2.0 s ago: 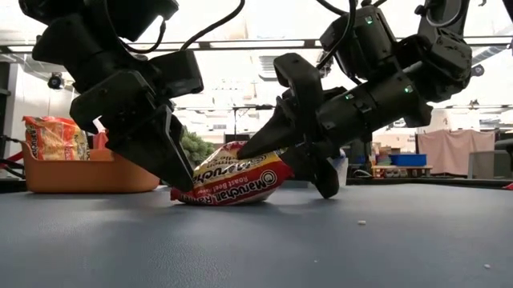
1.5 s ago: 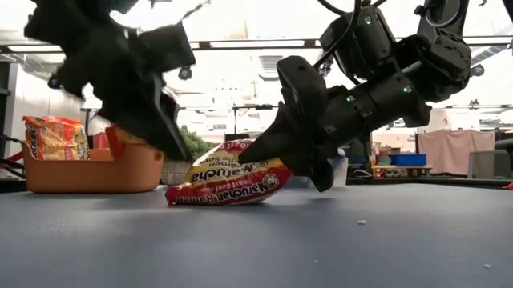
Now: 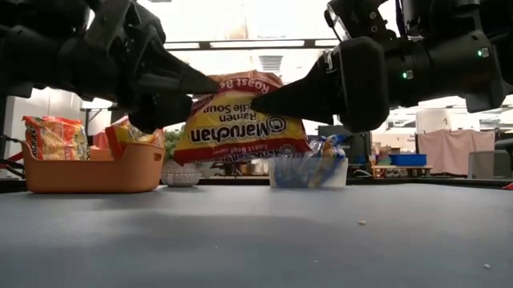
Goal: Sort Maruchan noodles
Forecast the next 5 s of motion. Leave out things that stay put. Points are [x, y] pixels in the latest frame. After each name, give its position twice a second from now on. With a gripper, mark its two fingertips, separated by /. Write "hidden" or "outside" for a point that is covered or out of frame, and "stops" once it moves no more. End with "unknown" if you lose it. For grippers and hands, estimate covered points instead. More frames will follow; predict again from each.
dark red and yellow roast beef ramen packet: [240, 120] [240, 120] [239, 117] [240, 108] [248, 112] [249, 125] [227, 106] [58, 2] hidden hidden hidden
robot's left gripper: [216, 111]/[217, 91] [218, 107]/[218, 98] [217, 106]/[217, 101] [217, 104]/[217, 99] [227, 87]/[226, 83] [230, 99]/[230, 99] [212, 69]/[212, 69] outside outside outside outside
robot's right gripper: [256, 105]/[258, 104] [255, 104]/[257, 103] [254, 103]/[257, 105] [252, 100]/[260, 109] [266, 61]/[272, 77] [274, 70]/[279, 84] [303, 11]/[304, 33] [304, 14]/[306, 31] stops

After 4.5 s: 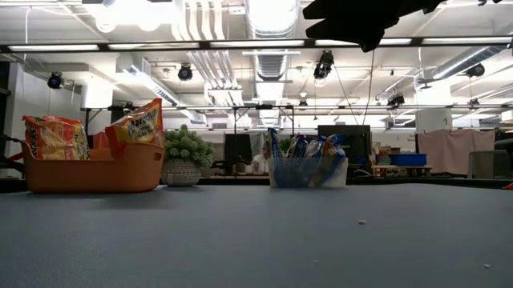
orange chicken ramen packet: [511, 187] [511, 187] [511, 187] [511, 187] [511, 187] [511, 187] [511, 187] [503, 187] [484, 188] [460, 189] [413, 188]
robot's left gripper: outside outside outside outside outside [89, 20]/[60, 16] [133, 23]/[133, 23] outside [168, 1]/[168, 1] outside outside
robot's right gripper: [305, 16]/[307, 33] [305, 16]/[307, 33] [305, 16]/[307, 33] [305, 17]/[307, 34] [305, 17]/[307, 34] [316, 38]/[318, 61] [357, 43]/[356, 52] outside outside [455, 145]/[455, 147] [364, 109]/[364, 110]

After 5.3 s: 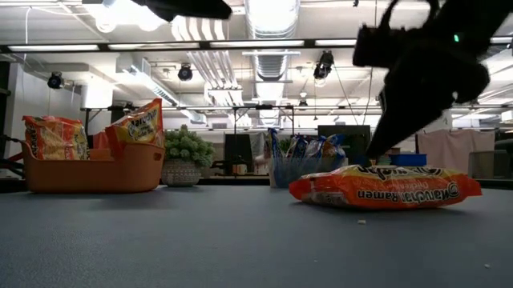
orange chicken ramen packet: [386, 187] [385, 181] [384, 176] [383, 177] [380, 176] [380, 176] [379, 175] [377, 172] [374, 169] [369, 166] [359, 153]
robot's left gripper: [227, 14]/[227, 14] [267, 74]/[266, 68] [295, 87]/[295, 79] [303, 109]/[298, 123] [315, 140]/[316, 161] [315, 165]/[317, 186] [323, 149]/[326, 177] [338, 150]/[344, 176] [339, 157]/[341, 168] [335, 151]/[338, 161] [331, 143]/[334, 152]
robot's right gripper: [370, 155]/[370, 155] [380, 179]/[380, 178] [386, 179]/[386, 178] [381, 176]/[381, 176] [383, 180]/[383, 180] [383, 181]/[383, 180] [381, 180]/[382, 180] [381, 180]/[381, 180] [371, 160]/[371, 160] [357, 96]/[358, 97] [356, 62]/[357, 64]

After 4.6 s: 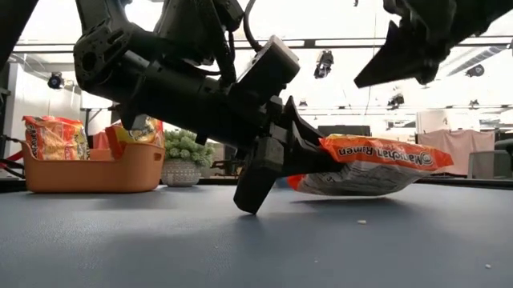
orange chicken ramen packet: [367, 165] [358, 150] [333, 80] [244, 26] [189, 41] [159, 18] [127, 33] [108, 59] [93, 85] [83, 106] [80, 120]
robot's left gripper: [334, 149]/[337, 159] [331, 133]/[335, 142] [309, 66]/[313, 71] [227, 5]/[232, 6] [166, 27]/[171, 34] [144, 4]/[148, 10] outside [65, 46]/[60, 42] [87, 66]/[85, 68] [92, 89]/[92, 93] [98, 104]/[99, 111]
robot's right gripper: [356, 85]/[357, 86] [356, 61]/[357, 62] [355, 43]/[355, 45] [355, 17]/[356, 19] [352, 25]/[353, 26] [352, 25]/[353, 26] [352, 25]/[353, 26] [352, 24]/[353, 25] [349, 27]/[350, 29] [348, 34]/[348, 35] [348, 33]/[348, 35]

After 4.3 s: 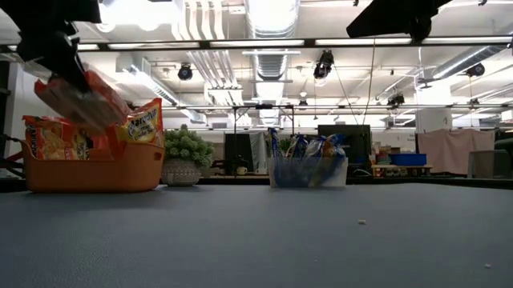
orange chicken ramen packet: [84, 100] [82, 114] [79, 128] [76, 142] [72, 150] [69, 156] [71, 158] [73, 159] stops
robot's left gripper: [86, 85]/[86, 88] [95, 99]/[95, 104] [103, 108]/[105, 117] [99, 107]/[97, 118] [82, 88]/[70, 91] [64, 125]/[63, 125] [73, 147]/[73, 147] [81, 148]/[81, 148] [101, 127]/[101, 127] [100, 144]/[100, 144] [106, 135]/[106, 135]

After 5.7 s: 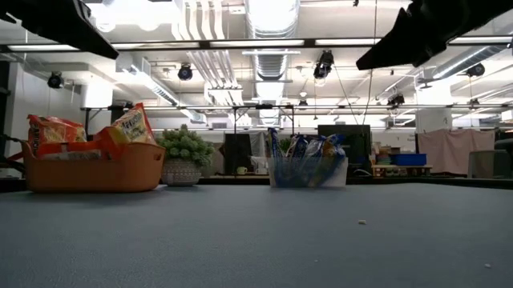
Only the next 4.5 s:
robot's left gripper: [118, 57]/[118, 57] [119, 65]/[119, 65] [117, 66]/[117, 66] [116, 67]/[116, 67] [112, 71]/[112, 71] [106, 82]/[106, 82] [102, 79]/[102, 79] [120, 100]/[120, 100] [141, 57]/[141, 57] outside
robot's right gripper: [358, 66]/[358, 67] [366, 40]/[366, 41] [391, 40]/[390, 41] [393, 53]/[392, 55] [399, 48]/[399, 49] [405, 47]/[404, 48] [408, 44]/[406, 45] [410, 45]/[409, 46] [410, 49]/[409, 51] [410, 51]/[409, 52]

